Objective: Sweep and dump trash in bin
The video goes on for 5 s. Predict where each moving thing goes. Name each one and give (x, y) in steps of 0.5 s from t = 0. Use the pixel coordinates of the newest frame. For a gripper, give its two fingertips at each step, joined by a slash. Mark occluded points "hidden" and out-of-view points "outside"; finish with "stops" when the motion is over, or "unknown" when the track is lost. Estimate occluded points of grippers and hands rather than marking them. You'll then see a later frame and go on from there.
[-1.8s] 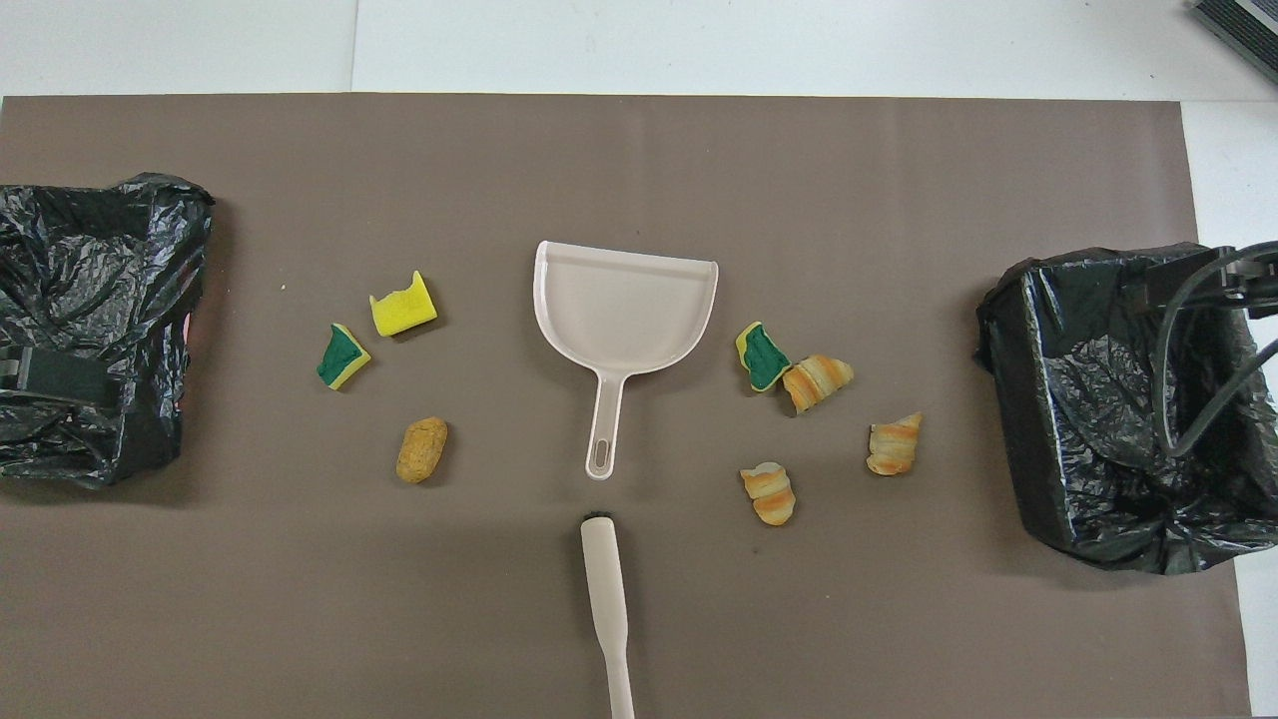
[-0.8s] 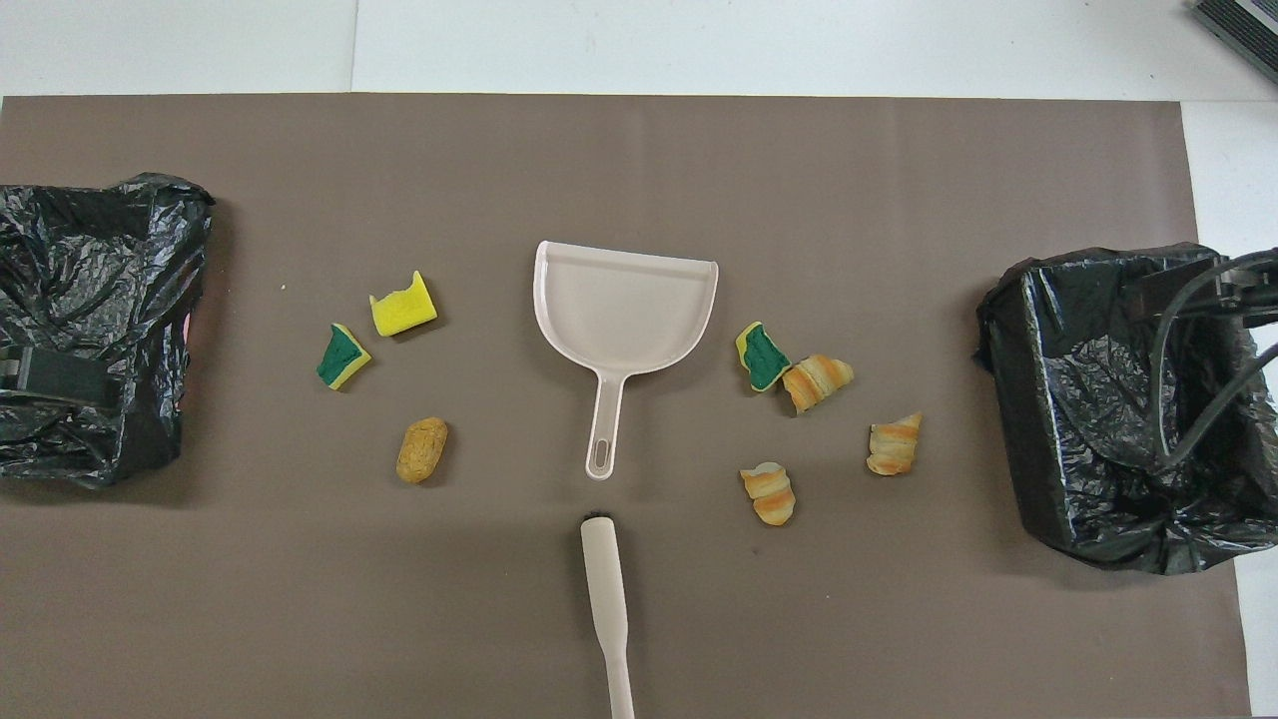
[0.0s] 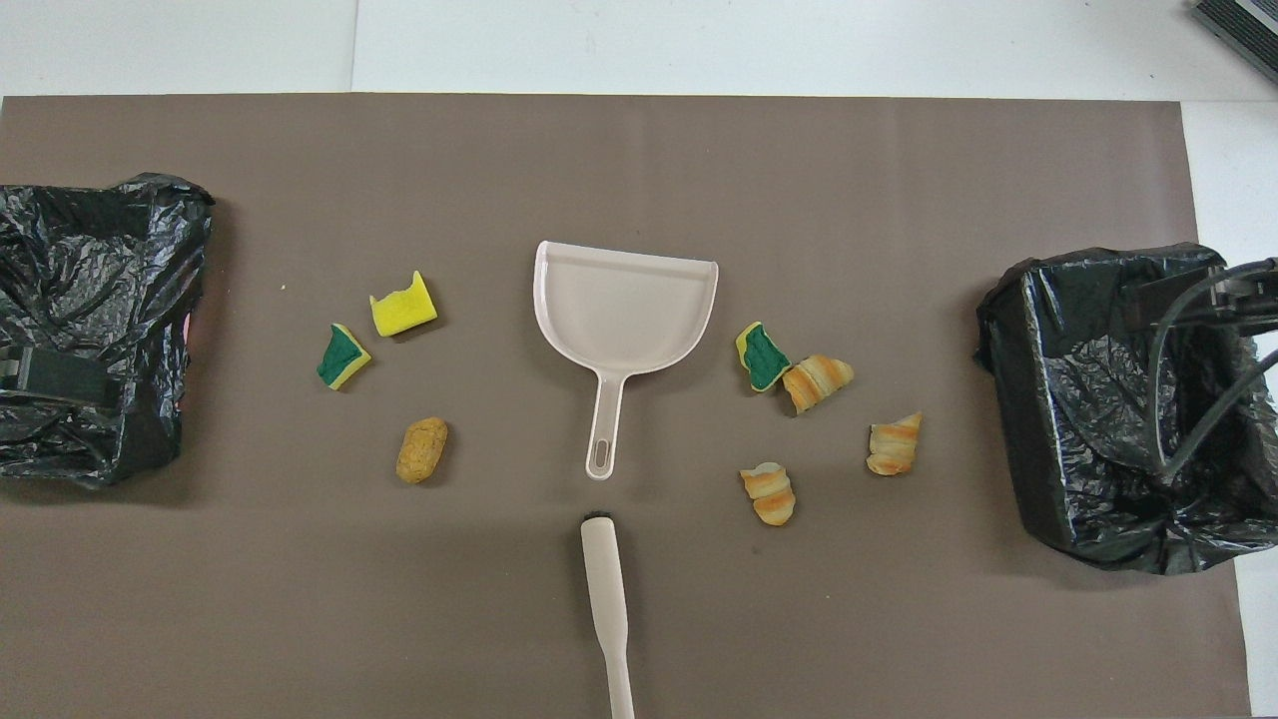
beige hand brush: (611, 629) (611, 629) (611, 629) (611, 629) (611, 629) (611, 629) (611, 629) (611, 629) (610, 629) (588, 625) (508, 581)
robot's left gripper: (105, 393)/outside (114, 394)/outside (264, 510)/(146, 507) (439, 615)/(331, 615) (570, 641)/(476, 647) (642, 664)/(562, 674) (664, 687)/(587, 697) (666, 695)/(590, 704) (649, 677)/(585, 688) (622, 699)/(600, 703) (544, 629)/(520, 633)
robot's right gripper: (1240, 320)/(1133, 319) (1237, 325)/(1131, 324) (1237, 328)/(1131, 326) (1233, 337)/(1127, 335) (1234, 340)/(1127, 338) (1232, 346)/(1126, 345) (1230, 354)/(1124, 353) (1231, 355)/(1125, 354) (1231, 356)/(1125, 355) (1231, 357)/(1125, 355) (1147, 357)/(1041, 347)

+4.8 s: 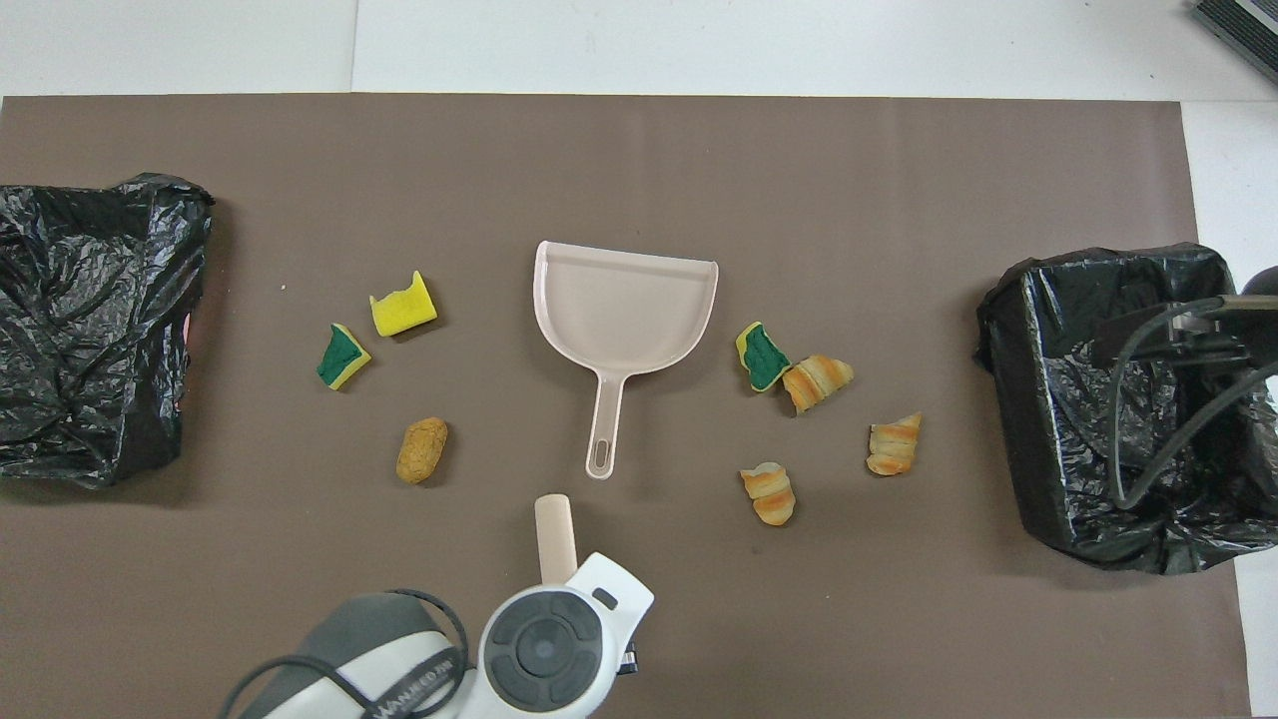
beige hand brush: (563, 619) (391, 501) (220, 383) (224, 370) (236, 372) (238, 373) (242, 373) (256, 372) (291, 374) (347, 380) (401, 391)
beige dustpan: (621, 332) (621, 332) (621, 332) (621, 332) (621, 332) (627, 324) (639, 317) (658, 327) (672, 355) (701, 378) (699, 387)
yellow sponge piece: (403, 308) (403, 308) (403, 308) (403, 308) (403, 308) (403, 308) (403, 308) (403, 308) (406, 306) (415, 301) (451, 296)
green and yellow sponge piece: (343, 355) (343, 355) (343, 355) (343, 355) (343, 355) (343, 355) (343, 355) (343, 355) (355, 356) (393, 357) (443, 366)
robot's left gripper: (585, 670)/(562, 673) (421, 555)/(395, 559) (240, 442)/(214, 446) (242, 420)/(218, 422) (240, 420)/(217, 422) (241, 423)/(218, 424) (245, 423)/(221, 424) (258, 418)/(236, 419) (296, 419)/(275, 421) (359, 422)/(338, 425) (412, 434)/(392, 435)
robot's right gripper: (1204, 360)/(1097, 354) (991, 347)/(894, 329) (787, 341)/(704, 314) (664, 385)/(590, 361) (632, 417)/(566, 400) (619, 406)/(594, 401) (649, 381)/(623, 380) (700, 397)/(675, 408) (770, 382)/(756, 405) (786, 363)/(786, 388) (778, 366)/(779, 392)

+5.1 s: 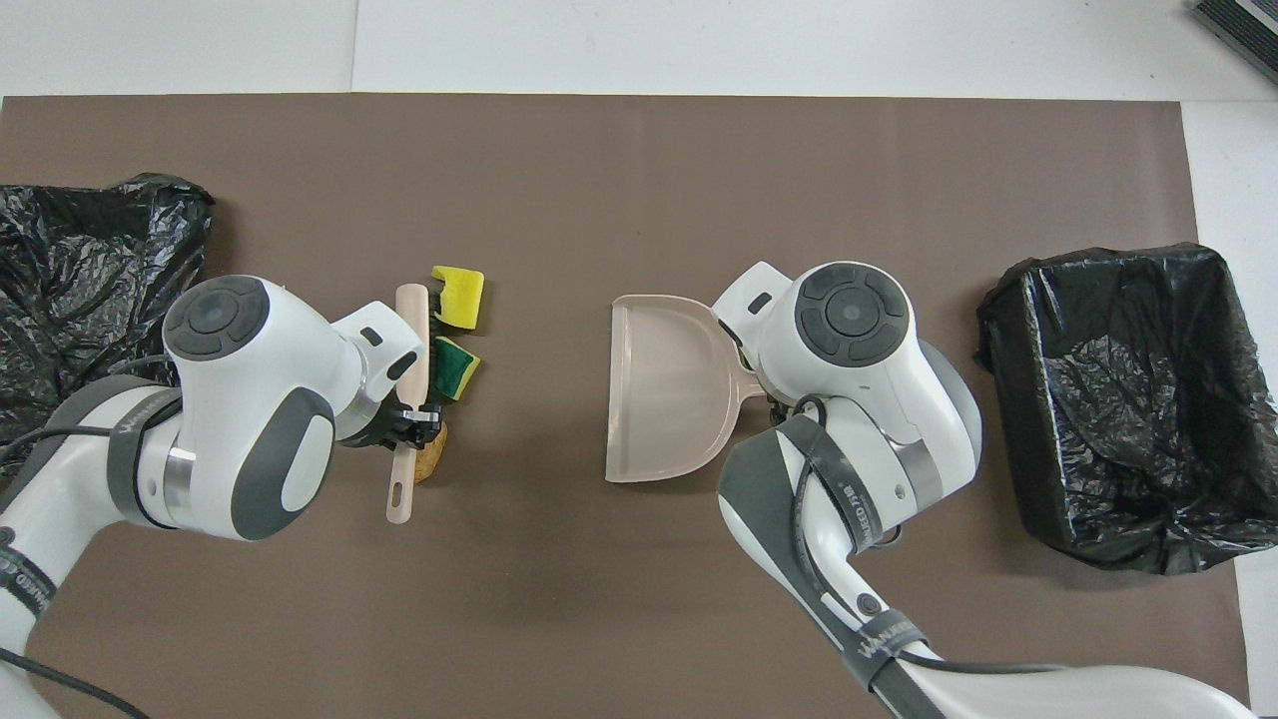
beige hand brush: (409, 393) (502, 440) (466, 393) (427, 343) (480, 353) (545, 422) (534, 423) (437, 422) (395, 446) (423, 465) (492, 442)
yellow sponge piece: (457, 296) (520, 307) (528, 313) (531, 318) (540, 324) (593, 362) (610, 377) stops
green and yellow sponge piece: (451, 367) (540, 416) (504, 377) (464, 336) (489, 337) hidden (547, 397) (465, 405) (402, 430) (399, 449) (472, 424)
robot's left gripper: (422, 438)/(401, 438) (509, 485)/(488, 484) (502, 474)/(480, 476) (441, 388)/(420, 389) (490, 396)/(470, 396) (548, 472)/(528, 468) (551, 472)/(529, 471) (464, 469)/(441, 473) (383, 519)/(362, 524) (448, 508)/(428, 515) (528, 467)/(509, 475)

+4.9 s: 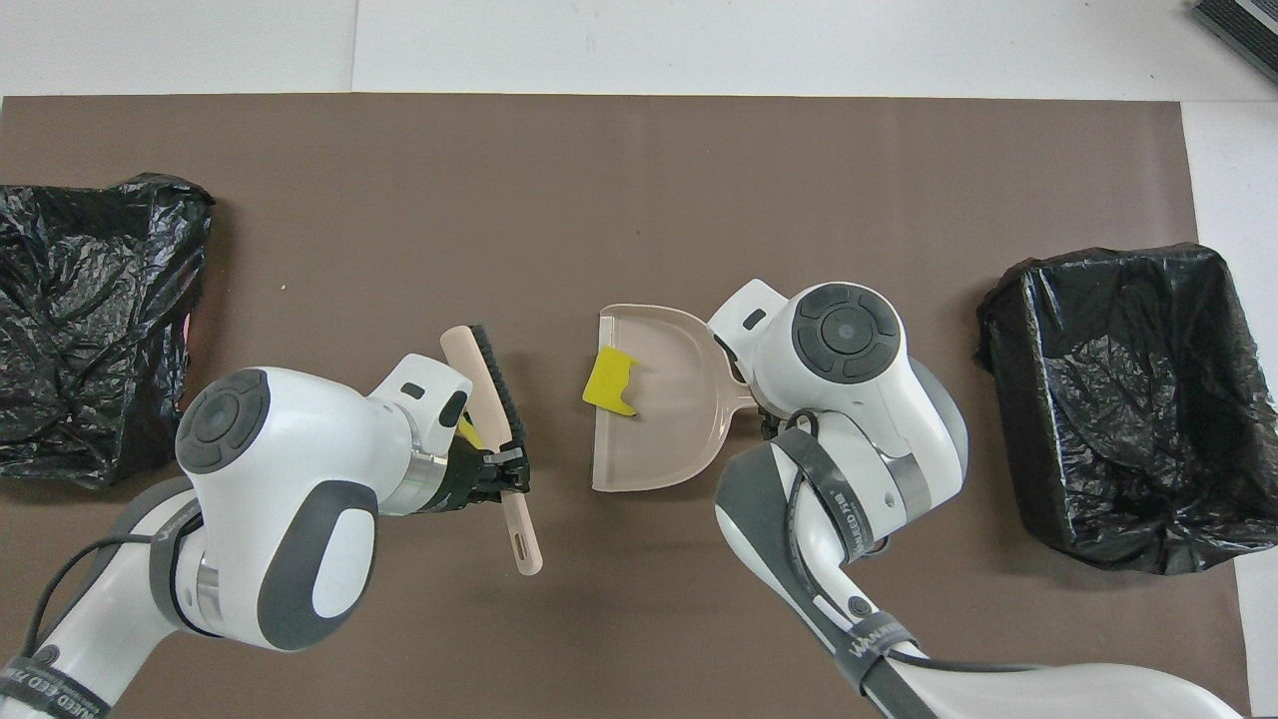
beige hand brush: (497, 437) (466, 463) (435, 489) (429, 508) (506, 504) (568, 507) (554, 494) (486, 493) (475, 510) (505, 534) (572, 544)
beige dustpan: (685, 397) (685, 397) (685, 397) (681, 401) (666, 413) (659, 417) (660, 417) (660, 408) (706, 372) (782, 321) (940, 325)
yellow sponge piece: (611, 382) (611, 382) (611, 382) (608, 385) (616, 395) (655, 399) (661, 397) (664, 388) (712, 351) (786, 299) (939, 296)
green and yellow sponge piece: (467, 425) (498, 418) (529, 411) (553, 406) (567, 403) (607, 391) (613, 387) (616, 376) (662, 339) (732, 287) (883, 289)
brown oval nugget: hidden hidden hidden (476, 430) (525, 420) (575, 407) (586, 406) (588, 396) (633, 361) (706, 313) (862, 320)
robot's left gripper: (523, 480)/(504, 488) (499, 449)/(478, 459) (400, 533)/(377, 541) (446, 545)/(425, 551) (530, 547)/(510, 551) (591, 552)/(570, 554) (575, 543)/(553, 545) (492, 543)/(468, 544) (455, 564)/(431, 565) (518, 584)/(495, 587) (599, 592)/(577, 595)
robot's right gripper: (768, 381)/(768, 406) (768, 381)/(768, 406) (768, 381)/(768, 406) (767, 381)/(768, 406) (746, 394)/(748, 419) (740, 401)/(741, 425) (743, 398)/(744, 423) (745, 392)/(745, 417) (770, 350)/(770, 375) (881, 292)/(883, 319) (1045, 282)/(1052, 310)

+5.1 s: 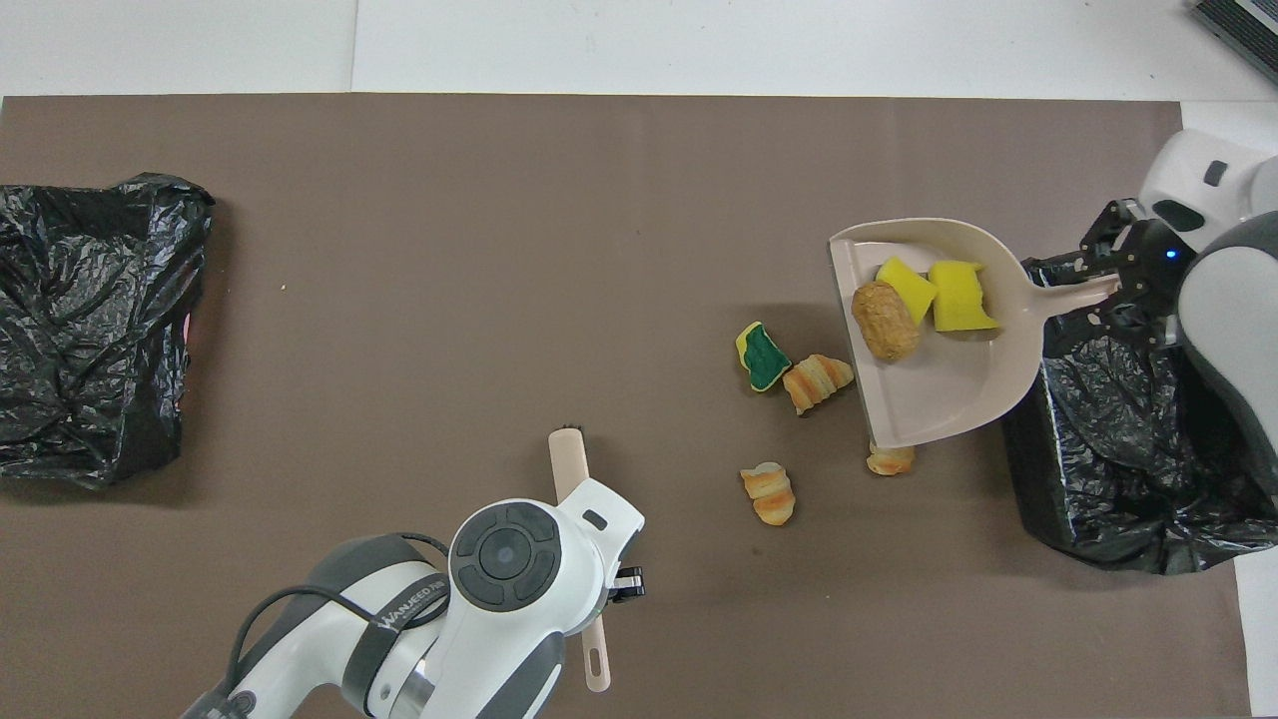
beige hand brush: (581, 545) (588, 551) (599, 555) stops
beige dustpan: (962, 326) (1180, 385) (1276, 401) (1276, 404) (1276, 401) (1276, 393) (1248, 378) (1158, 336) (1014, 285) (847, 264) (699, 270)
yellow sponge piece: (961, 296) (1180, 351) (1276, 365) (1276, 363) (1271, 355) (1208, 359) (1154, 367) hidden (1154, 365) stops
green and yellow sponge piece: (905, 290) (1122, 347) (1232, 364) (1192, 383) (1169, 403) (1168, 411) (1168, 411) hidden (1168, 411) stops
brown oval nugget: (885, 322) (1106, 381) (1208, 398) (1118, 409) (1070, 415) (1070, 415) (1070, 415) (1070, 415) (1070, 415) hidden hidden
robot's left gripper: (602, 593)/(581, 597) (609, 596)/(588, 600) (619, 598)/(598, 601) (629, 587)/(580, 595) (601, 515)/(524, 535) (453, 477)/(366, 487) (283, 458)/(193, 450) (184, 456)/(76, 443) (163, 441)/(56, 433) (172, 405)/(67, 398) (173, 406)/(68, 398)
robot's right gripper: (1072, 282)/(1079, 310) outside outside outside outside outside outside outside (1123, 341)/(1101, 364) (913, 344)/(885, 354) (721, 353)/(695, 355)

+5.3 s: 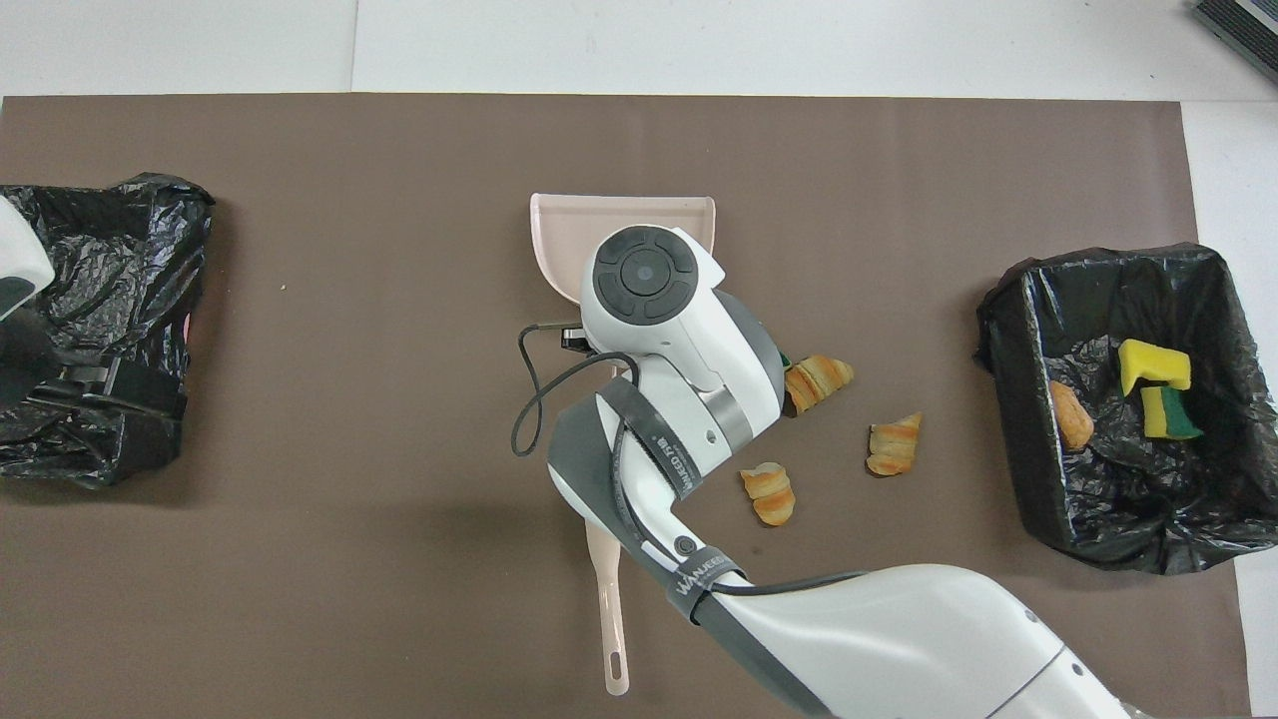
beige hand brush: (605, 557) (605, 557) (605, 557) (605, 557) (605, 557) (605, 557) (608, 558) (648, 557) (796, 509) (903, 461) (971, 461)
robot's left gripper: (173, 406)/(68, 398) (173, 405)/(68, 397) (176, 398)/(70, 390) (177, 397)/(72, 389) (308, 328)/(209, 323) (516, 296)/(429, 297) (615, 324)/(536, 320) (642, 360)/(568, 357) (649, 378)/(576, 374) (630, 374)/(576, 371) (613, 371)/(588, 370)
robot's right gripper: (637, 345)/(613, 345) (635, 340)/(570, 339) (654, 427)/(573, 427) (662, 567)/(581, 576) (659, 610)/(594, 618) (647, 612)/(590, 620) (628, 615)/(607, 619) (667, 615)/(645, 617) (808, 566)/(784, 565) (924, 513)/(900, 513) (991, 509)/(969, 510)

